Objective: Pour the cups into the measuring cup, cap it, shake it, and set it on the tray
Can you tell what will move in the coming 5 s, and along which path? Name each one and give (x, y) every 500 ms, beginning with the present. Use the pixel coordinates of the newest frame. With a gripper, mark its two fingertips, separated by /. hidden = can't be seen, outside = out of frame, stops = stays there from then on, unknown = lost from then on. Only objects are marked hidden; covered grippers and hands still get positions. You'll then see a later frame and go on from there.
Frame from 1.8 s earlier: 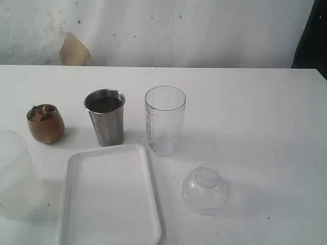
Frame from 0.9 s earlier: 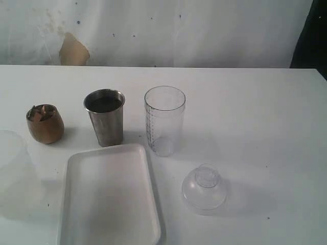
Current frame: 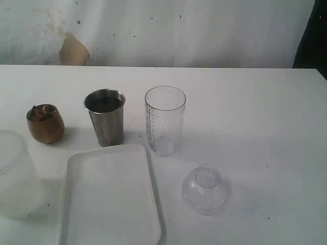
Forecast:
wooden cup: (45, 124) (45, 124) (50, 124) (51, 123) (52, 122) (51, 108) (50, 74) (48, 40) (77, 45) (111, 58) (132, 64)
brown pieces and gold coins: (43, 115) (43, 115) (47, 114) (48, 113) (49, 112) (48, 98) (47, 65) (45, 31) (80, 37) (120, 52) (142, 60)
robot's left gripper: outside (10, 107)/(22, 113) (26, 112)/(35, 120) (49, 117)/(56, 128) (55, 118)/(65, 129) (55, 115)/(65, 125) outside/(22, 67) (29, 32)/(62, 41) (83, 53)/(112, 76) (98, 44)/(124, 74) (124, 49)/(138, 86)

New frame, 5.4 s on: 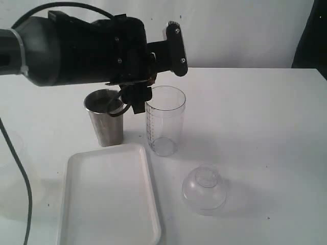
wooden cup: (134, 65) (137, 62) (140, 58) (138, 56) (140, 54) (143, 59) (130, 55) (100, 46) (60, 48) (21, 49) (16, 72)
robot's left gripper: (131, 48)/(138, 87) (137, 38)/(140, 78) (139, 30)/(135, 70) (144, 38)/(135, 75) (156, 37)/(140, 74) (161, 46)/(134, 74) (151, 38)/(133, 74) (104, 11)/(125, 54) (15, 23)/(54, 33) (7, 21)/(26, 33) (12, 77)/(23, 89)

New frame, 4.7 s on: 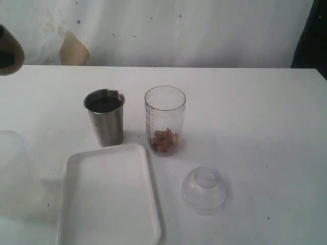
wooden cup: (5, 50) (23, 87) (35, 112) (37, 119) (38, 122) stops
robot's left gripper: outside/(12, 58) (23, 93)/(33, 103) (42, 109)/(49, 121) (42, 111)/(49, 122) (39, 110)/(47, 121) (25, 70)/(36, 75) outside outside outside outside outside

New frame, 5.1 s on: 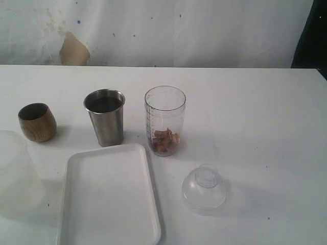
steel cup: (106, 117) (106, 117) (106, 117) (106, 117) (106, 117) (106, 117) (106, 117) (106, 117) (105, 116) (107, 111) (112, 100)
robot's left gripper: outside outside (86, 130)/(96, 134) (109, 136)/(127, 143) (99, 136)/(122, 140) (87, 132)/(123, 134) (87, 123)/(127, 123) (83, 120)/(123, 120) (90, 117)/(127, 114) (95, 114)/(124, 117) (97, 88)/(129, 97)

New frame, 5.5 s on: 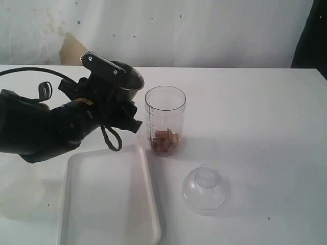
steel cup: (118, 89) (119, 88) (121, 86) (122, 84) (122, 82) (121, 81) (119, 81) (115, 81) (105, 84) (104, 81) (105, 80)
robot's left gripper: (104, 87)/(133, 104) (108, 84)/(135, 103) (113, 76)/(138, 100) (113, 75)/(134, 102) (113, 69)/(132, 98) (112, 63)/(129, 94) (112, 63)/(128, 94) (109, 70)/(131, 97) (98, 83)/(126, 99) (108, 72)/(137, 81) (97, 66)/(125, 72)

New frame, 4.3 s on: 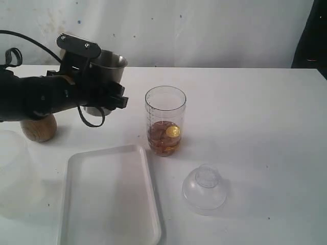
steel cup: (103, 82) (105, 80) (106, 79) (107, 84) (107, 90) (108, 96) (111, 100) (113, 105) stops
robot's left gripper: (96, 80)/(124, 91) (103, 67)/(131, 74) (104, 77)/(130, 84) (98, 83)/(125, 85) (101, 83)/(130, 84) (101, 95)/(129, 97) (103, 97)/(130, 99) (104, 105)/(132, 106) (102, 113)/(135, 114) (91, 118)/(113, 118) (57, 94)/(57, 94)

